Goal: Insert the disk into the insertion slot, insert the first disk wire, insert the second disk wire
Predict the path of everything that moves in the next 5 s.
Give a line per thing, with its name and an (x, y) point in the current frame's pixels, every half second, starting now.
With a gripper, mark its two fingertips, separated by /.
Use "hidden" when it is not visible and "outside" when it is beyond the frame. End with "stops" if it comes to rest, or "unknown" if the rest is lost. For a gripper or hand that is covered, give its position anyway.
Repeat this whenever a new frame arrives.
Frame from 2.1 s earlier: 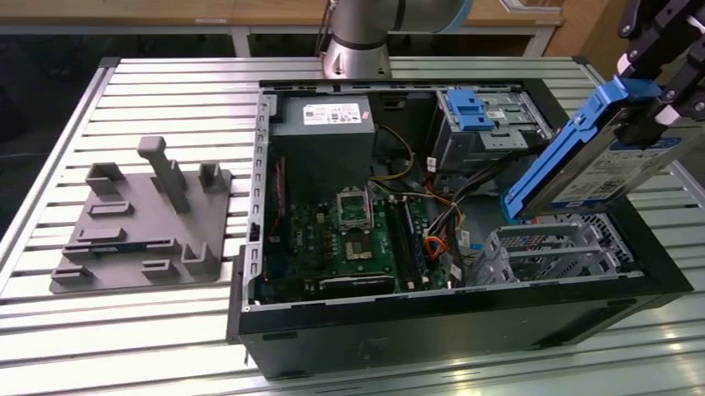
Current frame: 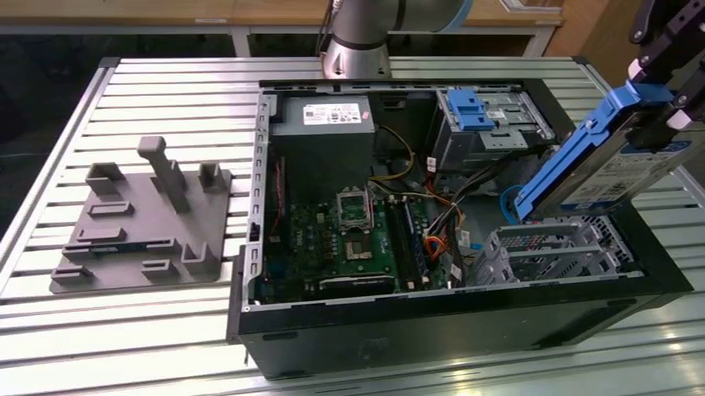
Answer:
hard disk in blue caddy: (611, 158) (611, 159) (610, 160) (610, 161) (609, 162) (608, 164) (606, 166) (604, 168) (603, 169) stops
gripper: (616, 113)/(635, 139) (617, 114)/(636, 140) (616, 116)/(635, 142) (615, 118)/(634, 143) (613, 119)/(632, 146) (612, 122)/(630, 148) (610, 124)/(628, 150) (608, 127)/(626, 153) (606, 129)/(624, 155) (605, 131)/(622, 157) (603, 133)/(621, 159)

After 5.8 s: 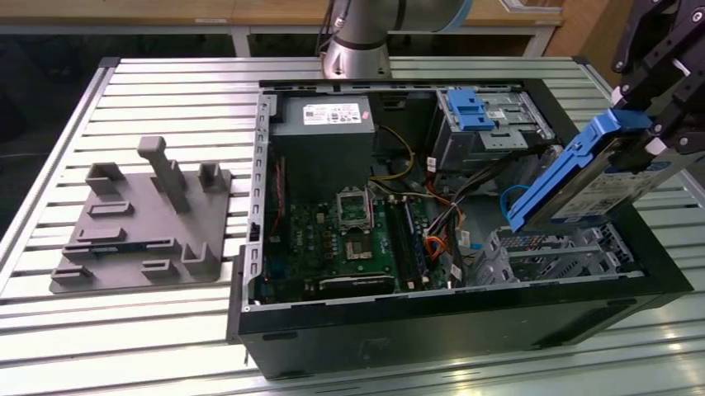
gripper: (601, 136)/(618, 162) (600, 138)/(617, 164) (599, 139)/(616, 165) (598, 141)/(615, 166) (597, 142)/(614, 168) (596, 143)/(612, 169) (595, 144)/(611, 170) (594, 146)/(611, 171) stops

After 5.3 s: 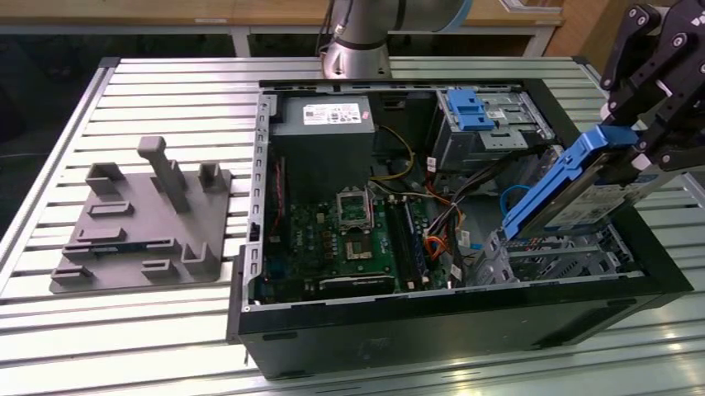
hard disk in blue caddy: (589, 184) (589, 184) (588, 186) (588, 187) (587, 188) (587, 189) (586, 190) (585, 192) stops
gripper: (591, 150)/(607, 176) (591, 152)/(606, 177) (590, 153)/(606, 178) (590, 154)/(606, 180) (590, 155)/(605, 181) (589, 157)/(605, 183) (589, 158)/(604, 184) (587, 160)/(603, 186) (586, 162)/(601, 188) stops

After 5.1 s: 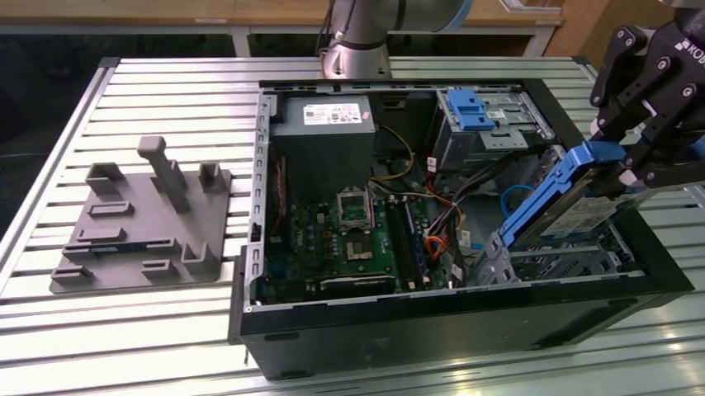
hard disk in blue caddy: (580, 196) (581, 195) (581, 195) (582, 195) (578, 199) (575, 204) (572, 209) (566, 216) (562, 221) (560, 225) (534, 255)
gripper: (583, 166)/(598, 192) (583, 165)/(597, 191) (583, 164)/(597, 189) (583, 164)/(597, 190) (581, 168)/(595, 193) (577, 172)/(591, 198) (572, 179)/(585, 204) (567, 186)/(579, 211) (562, 192)/(574, 217) (559, 196)/(571, 222) (557, 187)/(576, 229)

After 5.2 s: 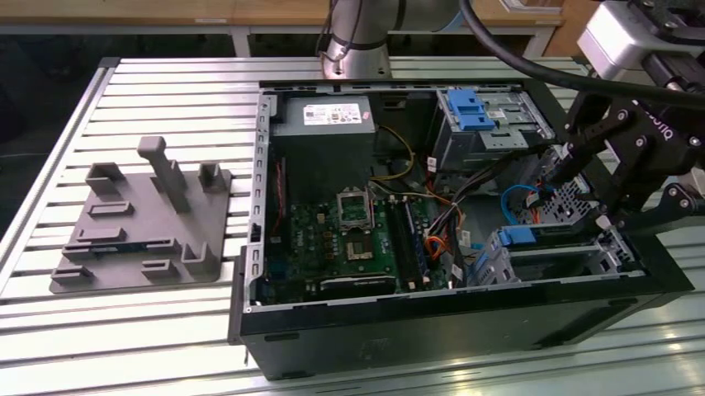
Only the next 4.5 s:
gripper: (556, 184)/(579, 232) (556, 184)/(579, 232) (556, 183)/(578, 231) (556, 183)/(578, 231) (554, 182)/(577, 229) (554, 186)/(580, 230) (556, 189)/(585, 230) (565, 191)/(595, 230) stops

